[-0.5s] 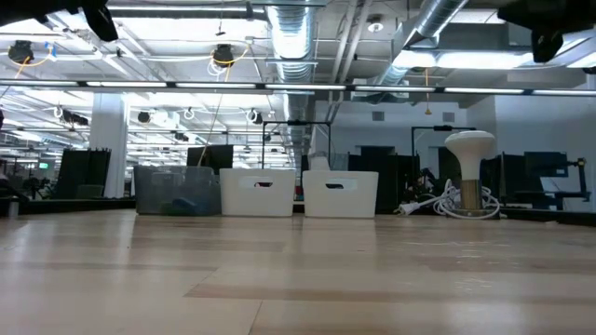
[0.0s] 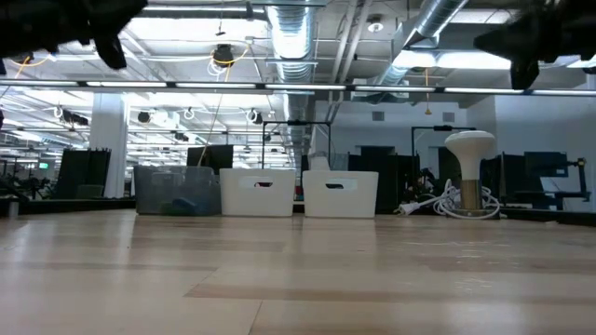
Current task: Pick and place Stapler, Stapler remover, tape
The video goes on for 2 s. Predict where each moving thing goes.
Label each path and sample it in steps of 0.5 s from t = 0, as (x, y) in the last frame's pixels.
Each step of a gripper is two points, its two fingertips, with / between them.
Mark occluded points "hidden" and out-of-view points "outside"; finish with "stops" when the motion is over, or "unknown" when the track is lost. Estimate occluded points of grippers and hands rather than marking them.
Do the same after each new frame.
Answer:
robot's left gripper: (147, 0)/outside (160, 40)/(160, 40) (168, 58)/(167, 58) stops
robot's right gripper: (475, 42)/(475, 42) (462, 79)/(462, 79) (455, 94)/(455, 95) stops

